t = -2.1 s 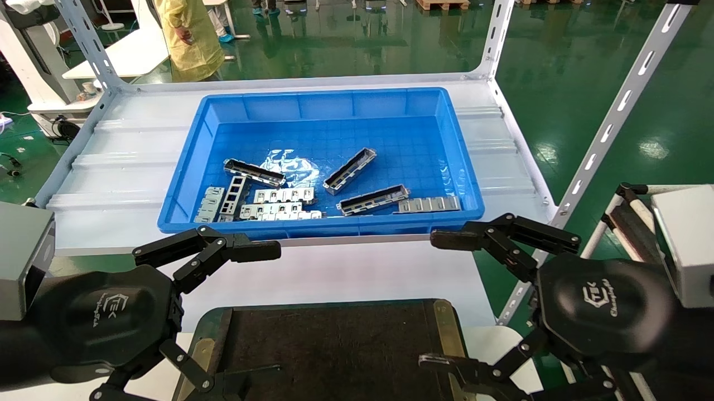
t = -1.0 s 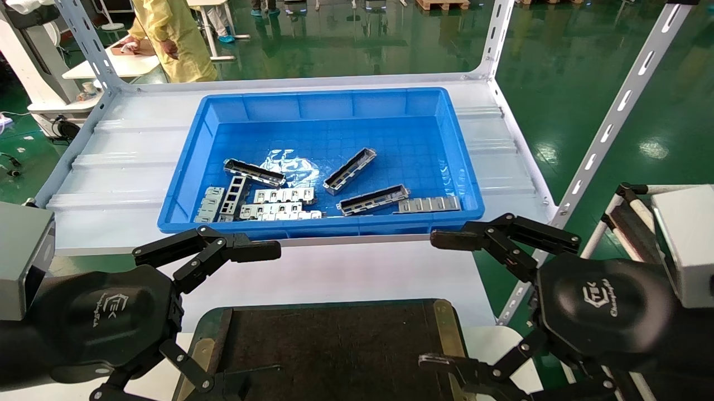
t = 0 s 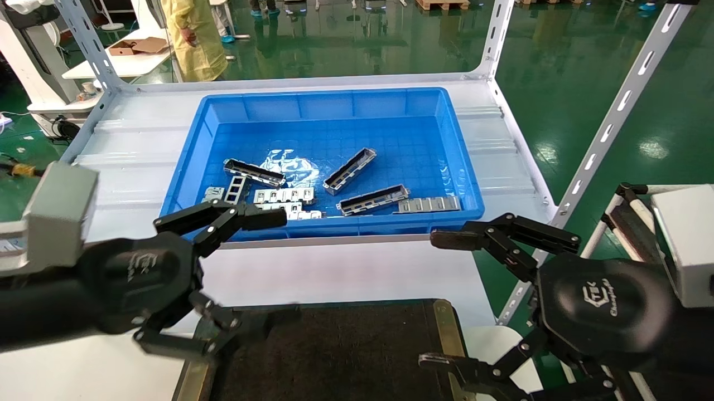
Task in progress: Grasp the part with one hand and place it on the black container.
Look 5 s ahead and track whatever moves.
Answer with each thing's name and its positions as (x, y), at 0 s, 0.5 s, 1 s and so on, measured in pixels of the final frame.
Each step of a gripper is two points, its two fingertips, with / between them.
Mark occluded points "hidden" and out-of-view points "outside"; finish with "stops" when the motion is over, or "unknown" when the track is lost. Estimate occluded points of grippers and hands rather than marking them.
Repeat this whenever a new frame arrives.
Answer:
rectangular metal bracket: (349, 170) (349, 170) (349, 170) (349, 170) (349, 170) (349, 170) (351, 164) (356, 149) (362, 134) (371, 109) (383, 164)
robot's left gripper: (294, 296)/(283, 222) (338, 217)/(314, 171) (364, 177)/(335, 146) (368, 171)/(338, 146) (359, 179)/(328, 158) (358, 179)/(328, 160) (357, 179)/(333, 165) (352, 177)/(340, 170) (357, 150)/(348, 145) (365, 117)/(357, 111) (367, 172)/(361, 162)
robot's right gripper: (467, 350)/(468, 255) (467, 350)/(468, 255) (467, 350)/(468, 255) (467, 350)/(468, 255) (467, 350)/(468, 255) (465, 347)/(466, 256) (455, 331)/(458, 266) (449, 310)/(450, 282) (447, 298)/(448, 293) stops

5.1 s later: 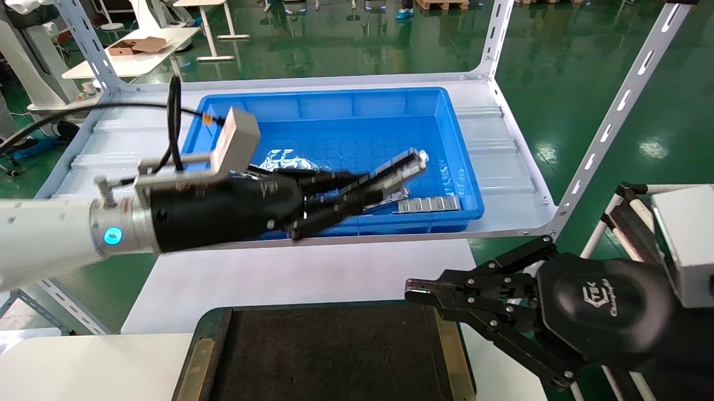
rectangular metal bracket: (386, 179) (385, 292) (357, 351) (343, 333) (340, 325) (336, 322) (333, 327) (333, 332) stops
robot's left gripper: (368, 193)/(362, 183) (370, 299)/(364, 287) (354, 354)/(346, 344) (344, 339)/(336, 335) (341, 323)/(332, 323) (338, 324)/(329, 324) (335, 331)/(326, 331) (334, 337)/(326, 337) (333, 340)/(324, 340) (337, 335)/(323, 335) (336, 327)/(311, 323)
robot's right gripper: (447, 298)/(448, 293) (447, 298)/(448, 293) (447, 298)/(448, 293) (447, 298)/(448, 293) (447, 298)/(448, 293) (447, 298)/(448, 293) (447, 298)/(448, 293) (447, 298)/(448, 293) (447, 298)/(448, 293) (448, 304)/(449, 287) (452, 323)/(454, 272)

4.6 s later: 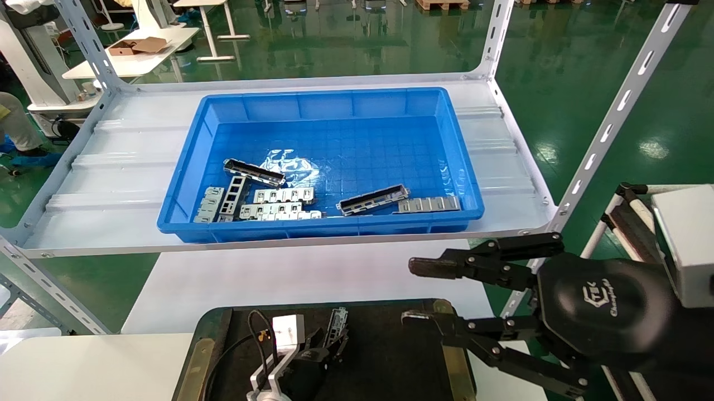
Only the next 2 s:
robot's left gripper: (337, 332)/(322, 332) (336, 328)/(308, 322) (323, 344)/(291, 324) (297, 357)/(269, 327) (275, 365)/(250, 329)
robot's right gripper: (448, 307)/(449, 285) (454, 328)/(456, 268) (464, 346)/(465, 257) stops

